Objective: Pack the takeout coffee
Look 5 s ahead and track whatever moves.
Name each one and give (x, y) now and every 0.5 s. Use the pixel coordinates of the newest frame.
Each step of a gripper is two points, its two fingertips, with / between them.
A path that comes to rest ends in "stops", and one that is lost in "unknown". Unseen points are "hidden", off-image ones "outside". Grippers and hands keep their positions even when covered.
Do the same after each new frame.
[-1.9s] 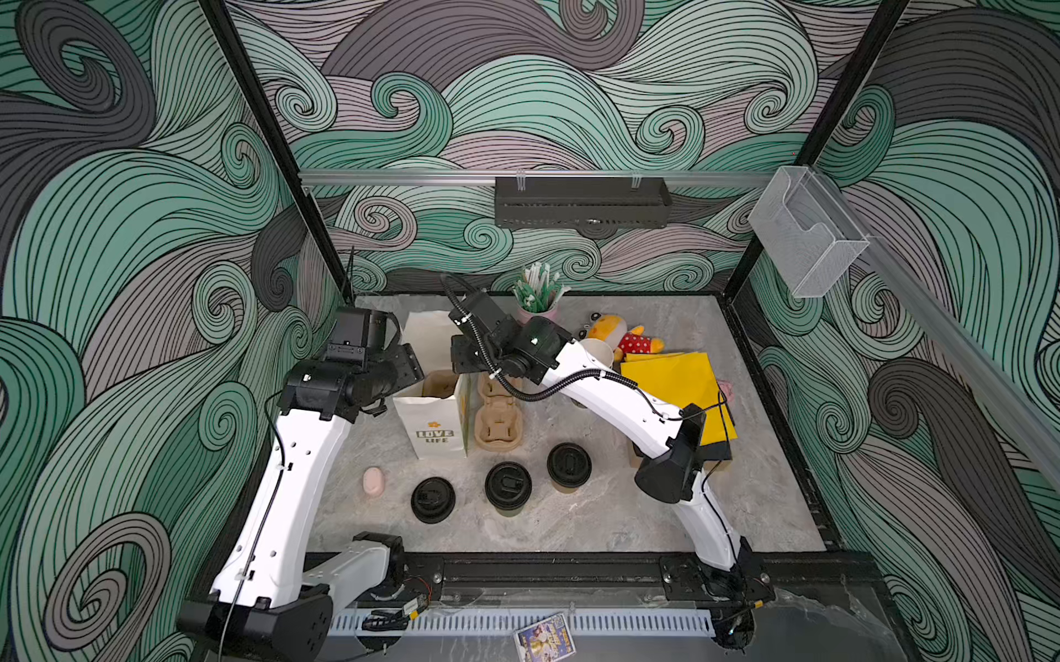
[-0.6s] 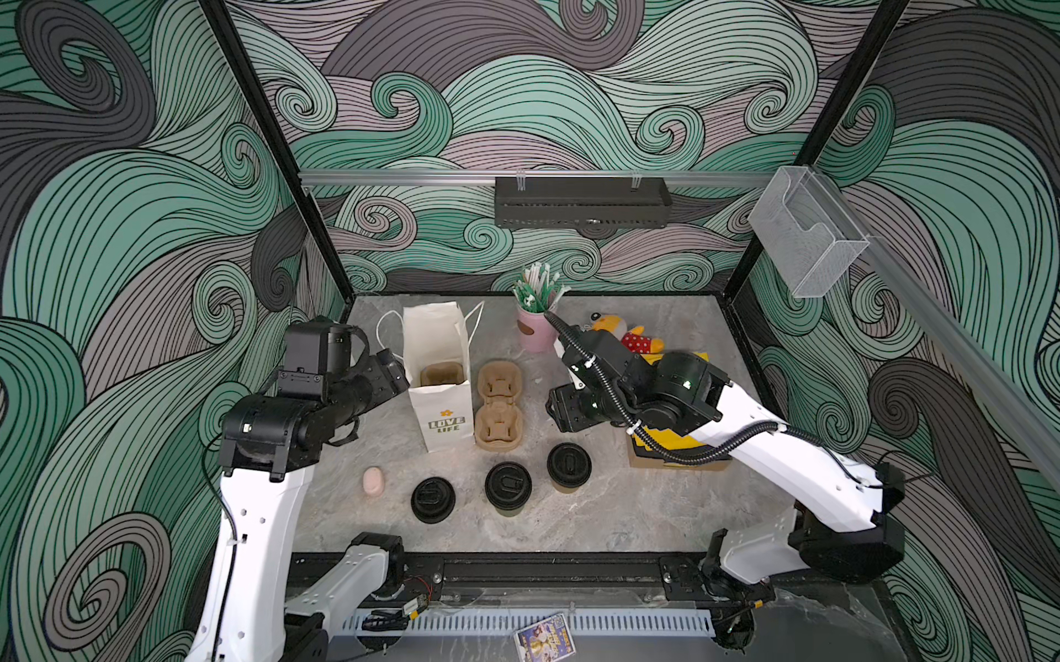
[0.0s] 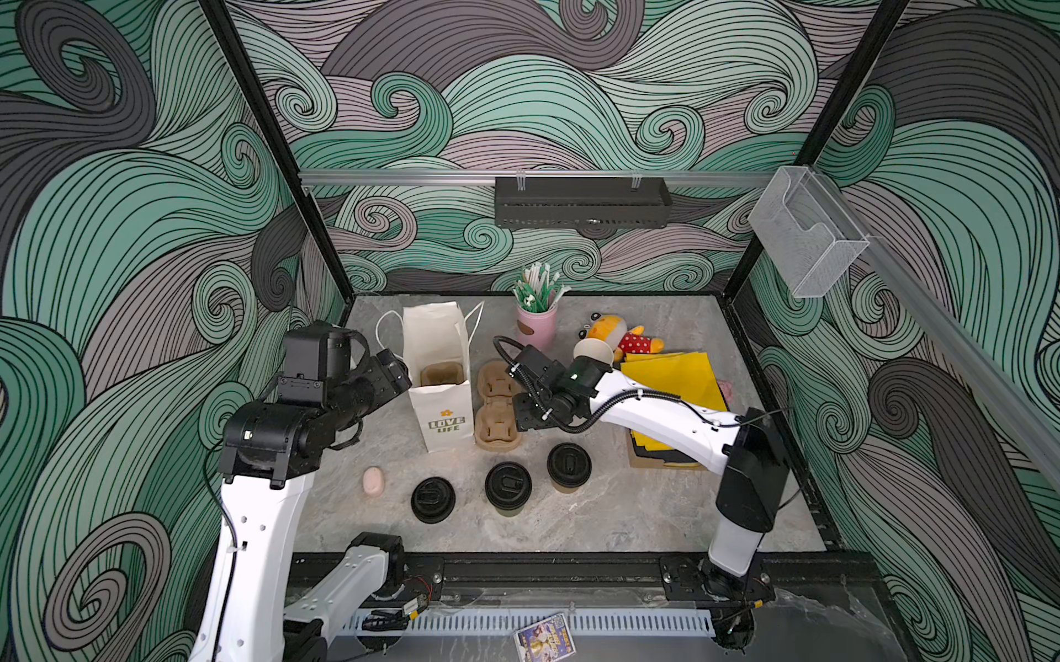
white printed paper bag: (439, 381) (439, 381) (439, 381) (439, 381) (439, 381) (446, 381) (469, 387) stops
brown pulp cup carrier: (499, 405) (503, 402) (508, 393) (512, 369) stops
brown pulp cup carrier: (444, 397) (444, 397) (444, 397) (444, 397) (444, 397) (450, 398) (472, 402) stops
robot's left gripper: (364, 389)/(402, 365) (363, 386)/(400, 361) (364, 382)/(402, 358) (364, 379)/(404, 355) (390, 387)/(417, 373) (412, 382)/(412, 382) (443, 393)/(443, 393) (451, 407)/(456, 399) (395, 403)/(423, 372) (351, 396)/(389, 365) (344, 404)/(381, 373)
robot's right gripper: (517, 420)/(542, 417) (508, 428)/(526, 427) (532, 397)/(540, 397) (525, 380)/(543, 379) (520, 367)/(546, 365) (547, 377)/(574, 377) (568, 381)/(596, 381) (584, 390)/(611, 391) (566, 458)/(597, 449) (524, 491)/(558, 475) (499, 505)/(528, 474)

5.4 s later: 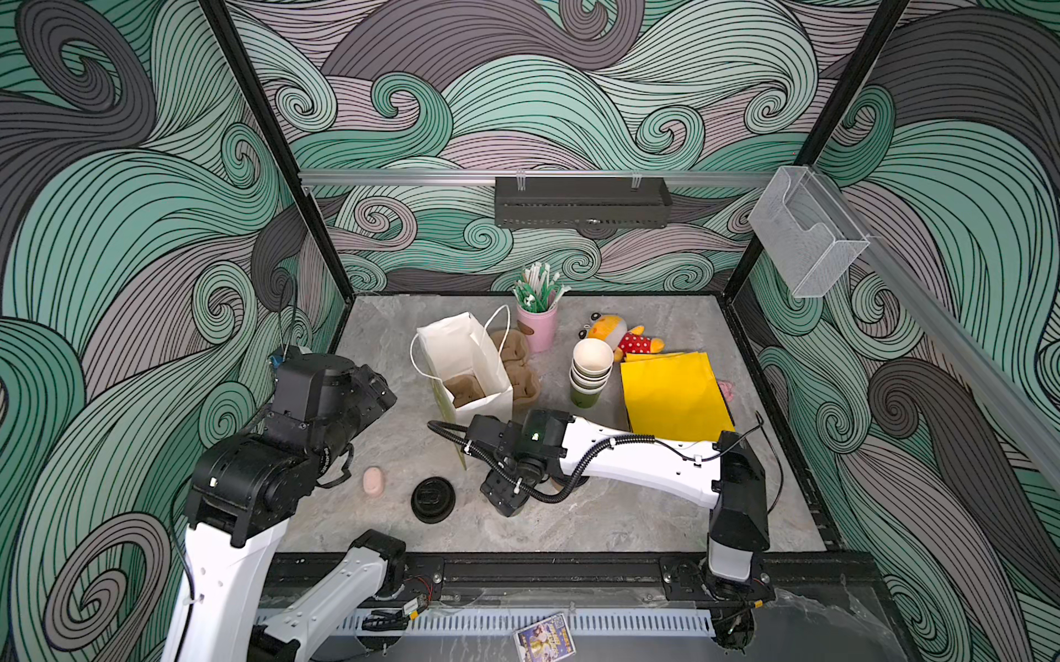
green coffee cup with black lid: (508, 488) (508, 488) (508, 488) (508, 488) (508, 488) (512, 489) (520, 492) (536, 486) (554, 458) (551, 418) (542, 396)
robot's left gripper: (344, 407)/(381, 376) (347, 409)/(379, 380) (349, 409)/(378, 383) (350, 408)/(377, 384) (349, 409)/(376, 385) (349, 409)/(376, 384) (348, 411)/(380, 383) (380, 392)/(417, 365) (410, 372)/(439, 354) (433, 372)/(439, 369) (450, 385)/(450, 385)
robot's right gripper: (498, 500)/(525, 469) (498, 499)/(521, 472) (498, 499)/(521, 472) (498, 501)/(521, 471) (498, 501)/(521, 472) (499, 500)/(520, 473) (507, 505)/(529, 479) (533, 493)/(562, 471) (554, 466)/(586, 448) (555, 420)/(587, 407) (541, 399)/(572, 389)

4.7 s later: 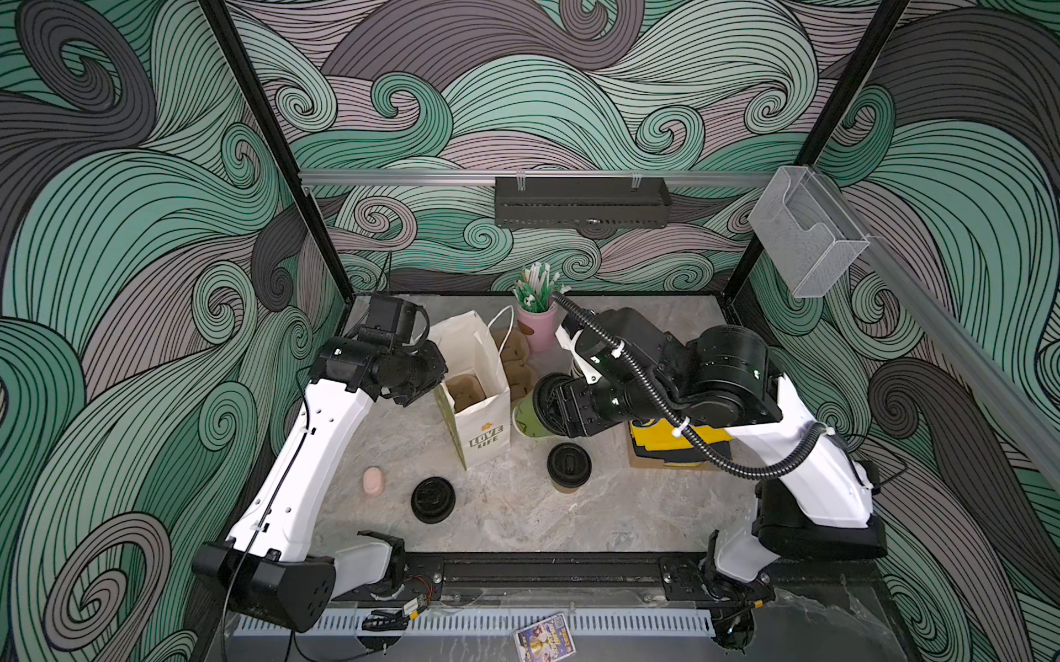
white printed paper bag: (469, 392) (494, 412) (500, 420) stops
brown pulp cup carrier: (472, 407) (490, 427) (495, 435) (494, 438) (494, 439) (494, 439) hidden hidden hidden hidden hidden
green coffee cup with black lid: (545, 407) (540, 389) (535, 382) (516, 400) (504, 415) (502, 423) (500, 428) hidden hidden hidden hidden
robot's left gripper: (440, 373)/(440, 373) (463, 389)/(463, 389) (477, 400)/(477, 400) (447, 410)/(466, 389) (441, 414)/(453, 405) (442, 413)/(446, 410) (443, 415)/(445, 413) stops
robot's right gripper: (547, 411)/(579, 399) (545, 390)/(576, 381) (543, 384)/(573, 376) (509, 398)/(541, 391) (495, 417)/(526, 407) (489, 426)/(518, 413) (485, 432)/(514, 420) (484, 436)/(512, 423) stops

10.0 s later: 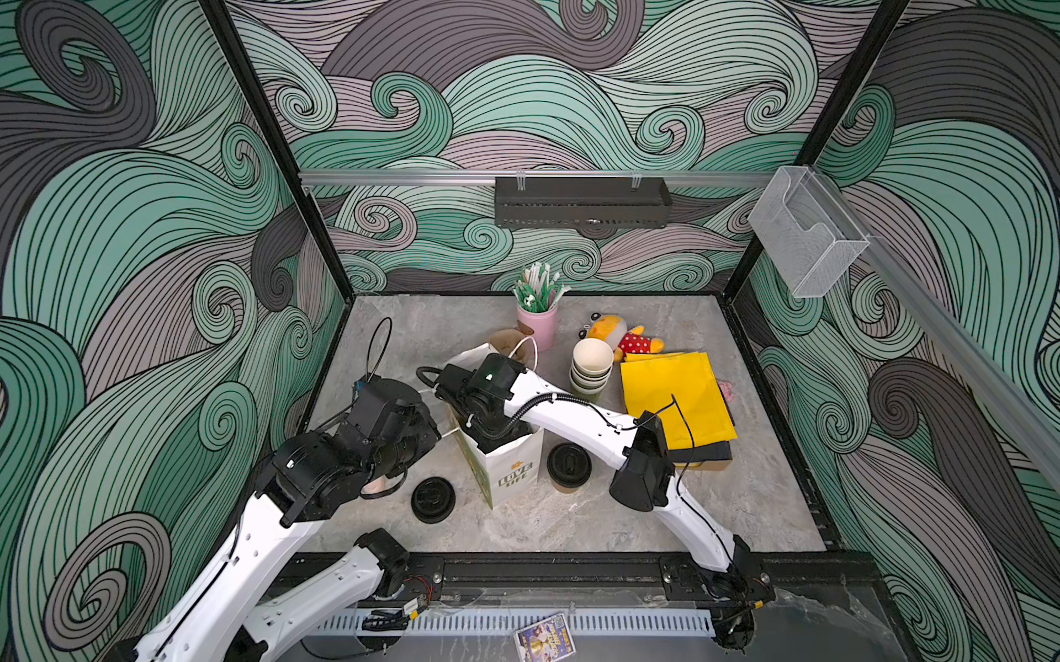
robot's left gripper: (435, 423)/(435, 423) (434, 424)/(434, 424) (434, 424)/(434, 424) (434, 424)/(434, 424) (434, 424)/(434, 424) (434, 425)/(434, 425) (434, 425)/(434, 425) (435, 425)/(435, 425) (411, 428)/(440, 408) (410, 350)/(458, 355) (462, 331)/(495, 354)
robot's right gripper: (487, 458)/(512, 445) (486, 458)/(511, 445) (486, 459)/(511, 445) (487, 457)/(512, 444) (486, 458)/(517, 443) (490, 456)/(525, 439) (488, 447)/(525, 431) (476, 428)/(513, 412) (486, 422)/(521, 395) (576, 423)/(610, 419) (559, 420)/(593, 419)

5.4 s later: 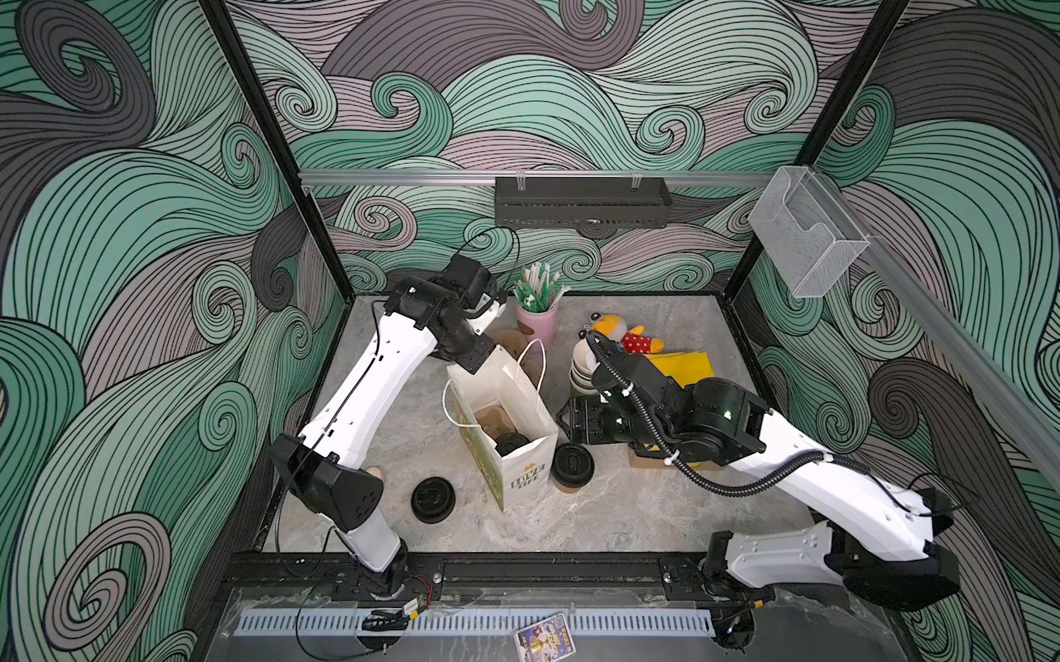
white printed paper bag: (504, 429) (502, 427) (477, 409) (432, 386) (416, 380) (421, 384) stops
brown pulp cup carrier: (504, 439) (503, 438) (480, 421) hidden hidden hidden hidden hidden hidden hidden hidden
green coffee cup with black lid: (513, 455) (513, 454) (496, 434) hidden hidden hidden hidden hidden hidden hidden hidden
robot's left gripper: (462, 343)/(483, 358) (473, 359)/(475, 361) (438, 356)/(438, 356) (372, 342)/(372, 342) (353, 362)/(353, 362) (360, 403)/(378, 378) (336, 354)/(374, 339) (346, 331)/(383, 318) (331, 343)/(365, 323) (322, 355)/(355, 331) (347, 371)/(380, 350)
robot's right gripper: (557, 418)/(590, 418) (559, 417)/(593, 417) (563, 412)/(596, 412) (559, 408)/(592, 409) (556, 409)/(590, 409) (539, 413)/(574, 412) (473, 398)/(503, 395) (401, 404)/(424, 389) (397, 380)/(413, 370) (406, 372)/(407, 372) (445, 381)/(446, 380)

